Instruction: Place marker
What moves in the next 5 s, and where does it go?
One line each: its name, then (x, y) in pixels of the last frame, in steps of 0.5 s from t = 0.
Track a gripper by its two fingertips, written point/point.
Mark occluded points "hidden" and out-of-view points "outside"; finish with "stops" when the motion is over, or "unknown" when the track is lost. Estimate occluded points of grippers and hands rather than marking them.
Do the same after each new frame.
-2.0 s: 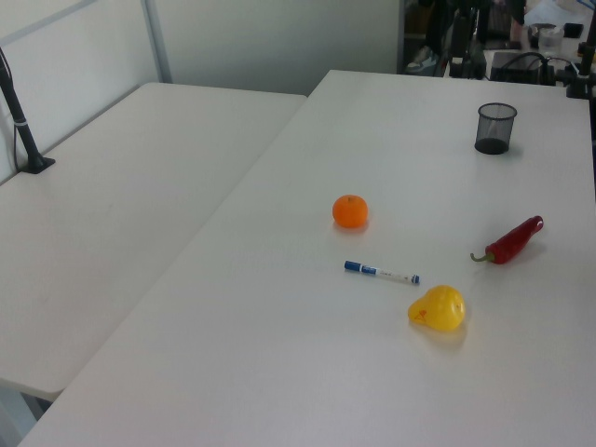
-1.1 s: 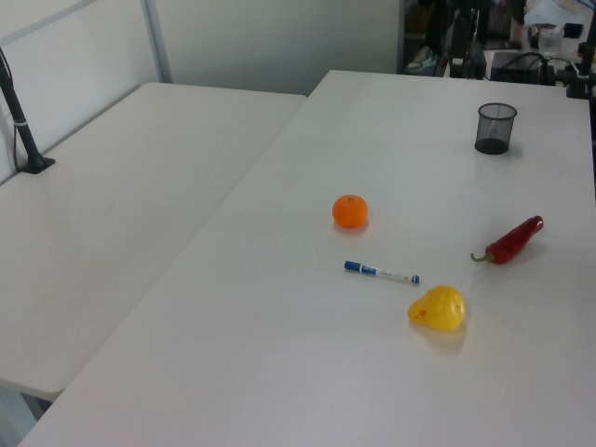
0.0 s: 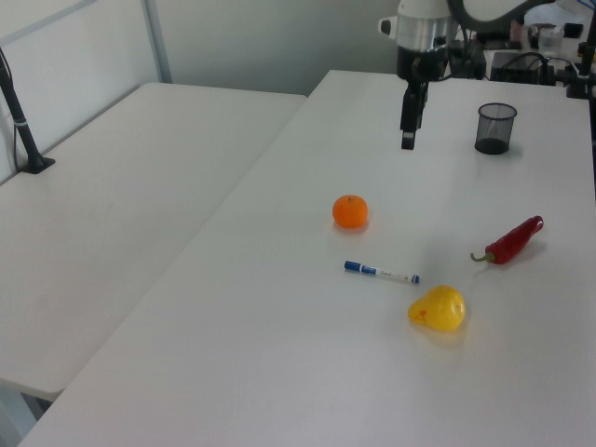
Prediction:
blue and white marker: (382, 273) (382, 273) (382, 273) (382, 273) (382, 273) (382, 270) (383, 262) (383, 227) (401, 177) (434, 131) (473, 88)
black robot gripper: (407, 147)/(413, 131) (392, 206)/(399, 187) (377, 253)/(383, 236) (373, 274)/(378, 256) (374, 278)/(379, 263) (375, 274)/(377, 268) (375, 267)/(377, 260) (376, 230)/(378, 224) (394, 181)/(396, 174) (426, 135)/(428, 129) (466, 92)/(467, 86)

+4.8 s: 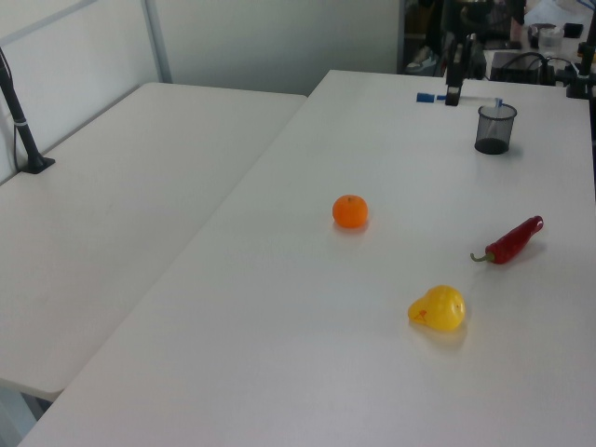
blue and white marker: (459, 100) (492, 73) (499, 61) (497, 58) (491, 59) (491, 69) (493, 80) (489, 90) (486, 96) stops
black robot gripper: (451, 104)/(453, 98) (486, 76)/(487, 71) (493, 63)/(494, 58) (490, 59)/(492, 54) (485, 60)/(487, 55) (485, 69)/(487, 64) (487, 81)/(489, 76) (483, 90)/(485, 85) (480, 95)/(481, 91) (480, 97)/(482, 92) (482, 100)/(484, 96)

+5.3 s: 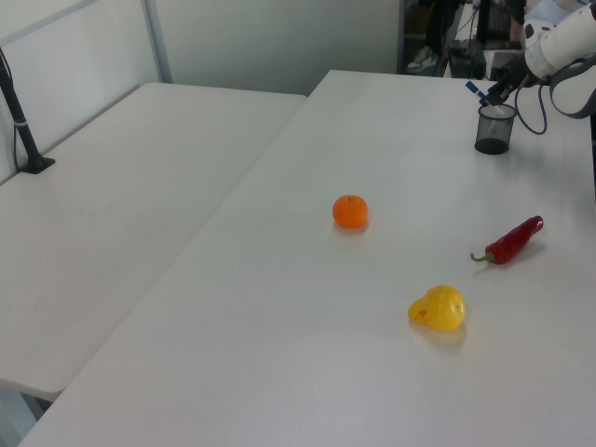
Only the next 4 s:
blue and white marker: (488, 102) (493, 119) stops
black robot gripper: (482, 102)/(484, 98) (481, 107)/(486, 96) (480, 100)/(486, 89) (491, 66)/(495, 55) (493, 20)/(498, 11) outside (463, 39)/(468, 29) (452, 65)/(456, 53) (450, 68)/(454, 56)

